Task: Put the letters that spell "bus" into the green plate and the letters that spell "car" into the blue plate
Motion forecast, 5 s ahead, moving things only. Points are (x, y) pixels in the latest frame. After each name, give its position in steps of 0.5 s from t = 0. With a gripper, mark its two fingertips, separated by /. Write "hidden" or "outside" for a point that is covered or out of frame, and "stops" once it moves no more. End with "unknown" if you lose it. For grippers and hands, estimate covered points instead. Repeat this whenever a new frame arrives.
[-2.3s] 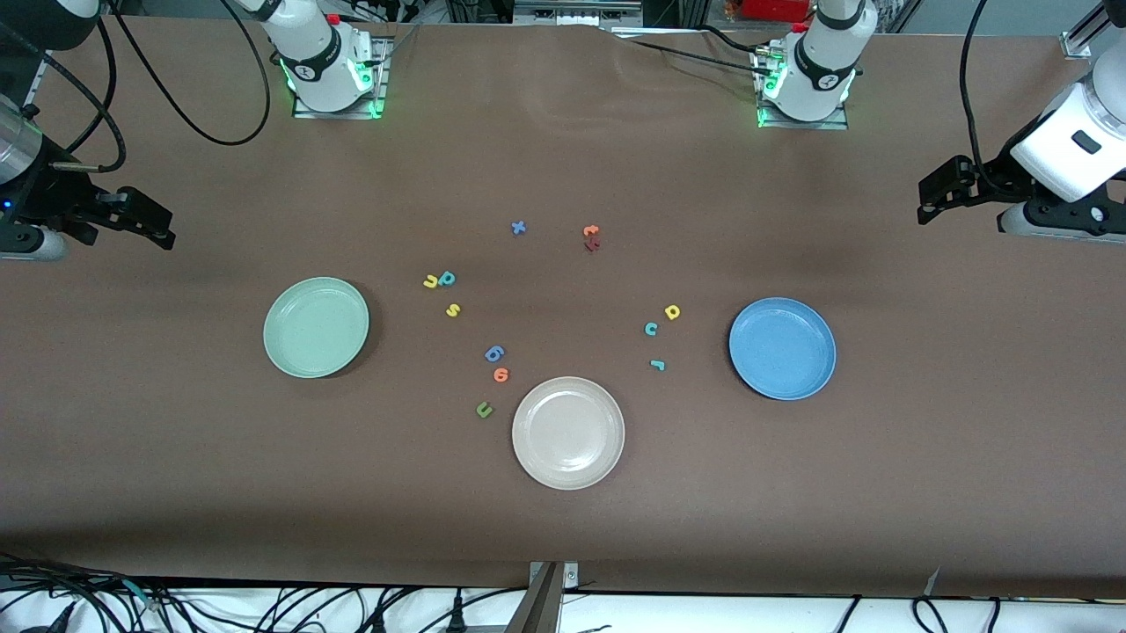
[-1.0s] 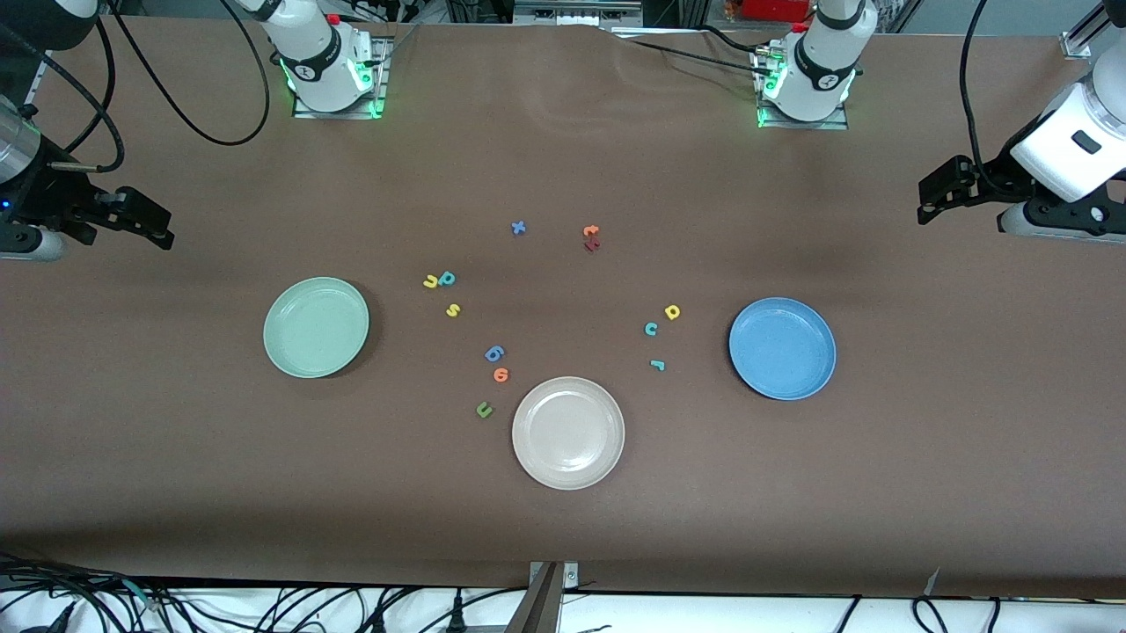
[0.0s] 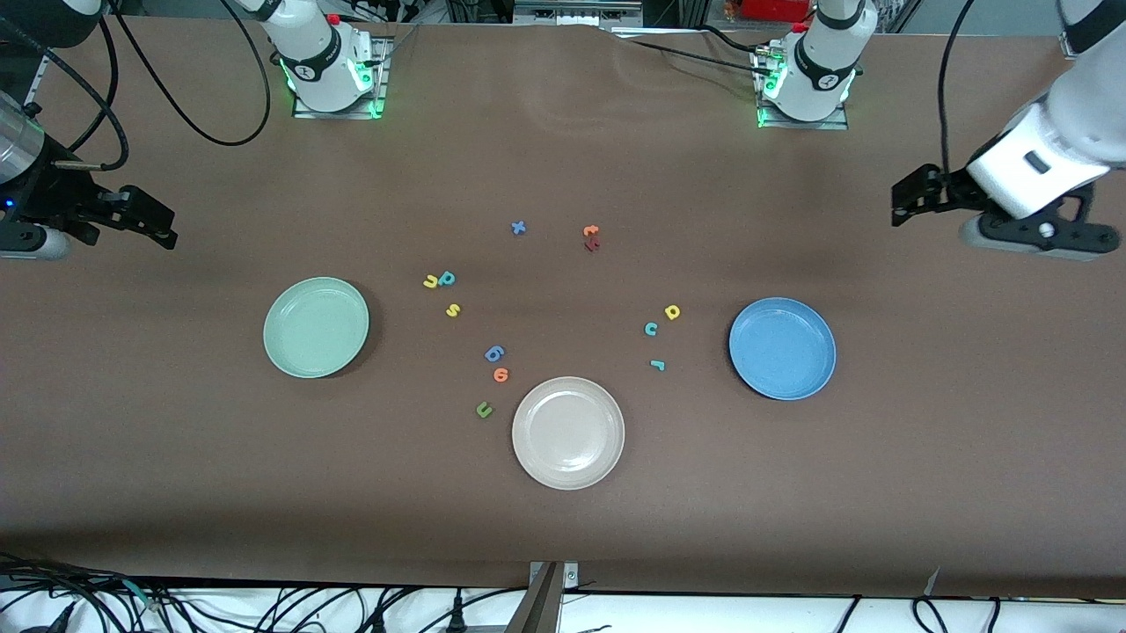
yellow letter a: (672, 311) hidden hidden hidden hidden hidden hidden hidden hidden hidden (751, 339)
robot's left gripper: (896, 220)/(965, 229) (825, 245)/(885, 258) (714, 301)/(763, 319) (647, 306)/(690, 328) (650, 301)/(689, 322) (657, 300)/(685, 315) (665, 305)/(678, 313) (688, 300)/(702, 307) (763, 326)/(777, 336) (723, 311)/(760, 339) (658, 316)/(701, 338)
robot's right gripper: (100, 239)/(171, 243) (104, 239)/(175, 242) (166, 257)/(232, 255) (271, 285)/(328, 287) (338, 291)/(389, 301) (398, 300)/(441, 318) (423, 297)/(460, 319) (432, 297)/(466, 319) (439, 299)/(471, 319) stops

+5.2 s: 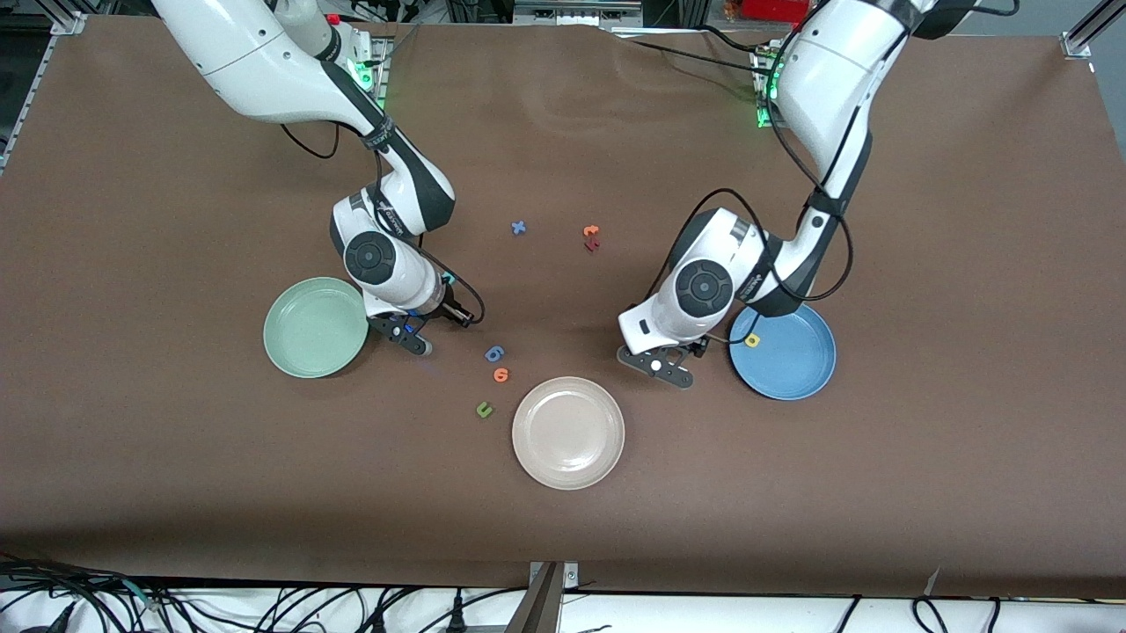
robot's left gripper: (634, 328)/(678, 346) (617, 318)/(660, 329) (631, 321)/(656, 327) (654, 325)/(668, 328) (719, 328)/(734, 331) (759, 334)/(774, 338) (748, 331)/(789, 343) (682, 355)/(726, 374) (648, 354)/(690, 376) (635, 345)/(670, 365) (647, 353)/(668, 365)
robot's right gripper: (449, 309)/(464, 319) (452, 314)/(460, 319) (385, 317)/(395, 321) (314, 321)/(325, 323) (318, 325)/(340, 329) (329, 317)/(373, 330) (409, 306)/(449, 325) (412, 288)/(449, 306) (431, 271)/(462, 296) (442, 267)/(467, 292) (447, 269)/(469, 290)

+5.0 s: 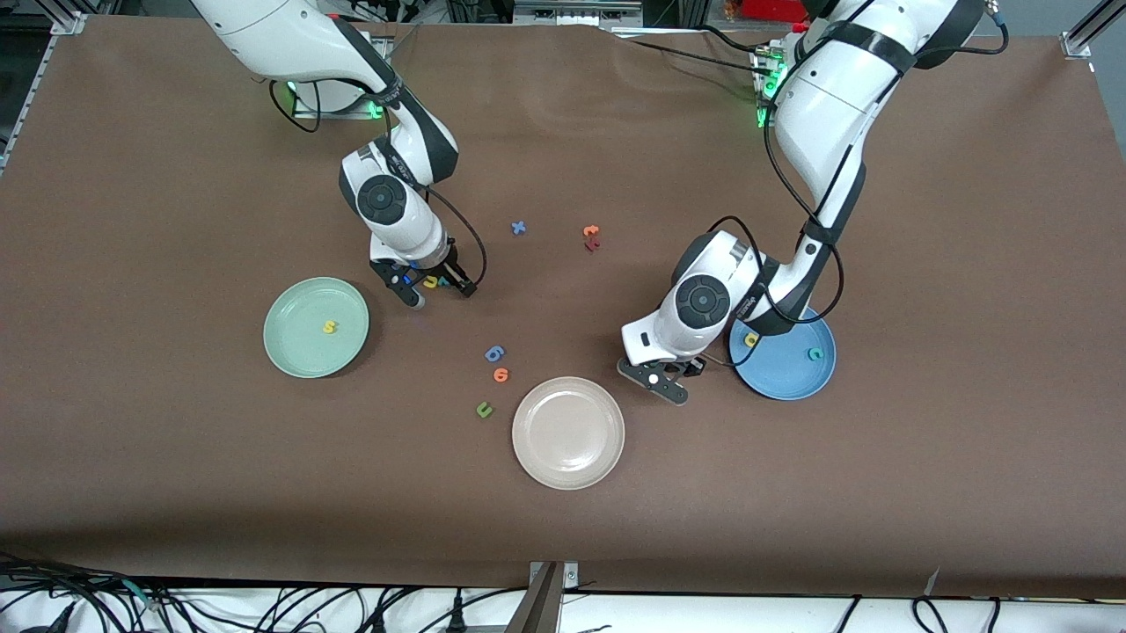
robot's left gripper: (648, 354)/(667, 365) (647, 354)/(667, 365) (649, 356)/(662, 363) (663, 361)/(676, 367) (748, 345)/(762, 351) (784, 344)/(820, 364) (788, 328)/(837, 352) (824, 255)/(890, 269) (921, 203)/(996, 208) (900, 196)/(972, 202) (904, 197)/(976, 202)
robot's right gripper: (448, 269)/(468, 290) (452, 274)/(467, 287) (447, 271)/(469, 290) (441, 275)/(462, 294) (446, 283)/(455, 291) (408, 287)/(419, 295) (298, 304)/(311, 308) (296, 316)/(317, 321) (299, 306)/(344, 318) (383, 285)/(430, 292) (416, 288)/(461, 279)

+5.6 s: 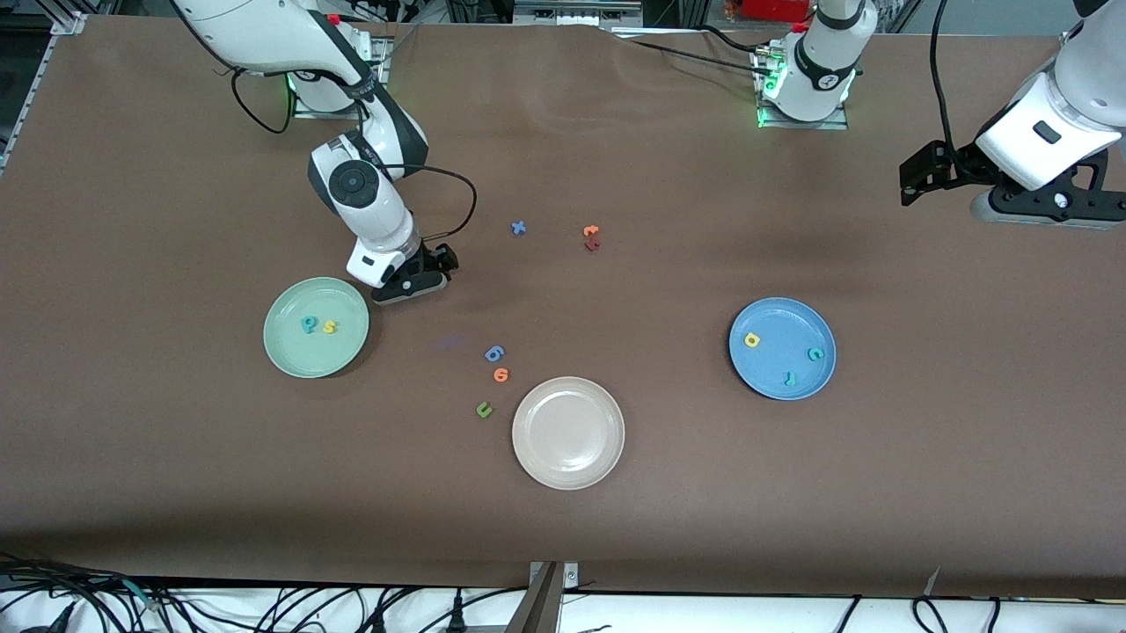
robot's right gripper: (405, 289)/(447, 277) (412, 292)/(446, 282) (424, 291)/(439, 286) (413, 294)/(428, 290) (381, 304)/(393, 300) (316, 318)/(328, 313) (296, 324)/(329, 311) (197, 322)/(250, 305) (108, 287)/(174, 276) (108, 256)/(179, 261) (99, 268)/(166, 279)

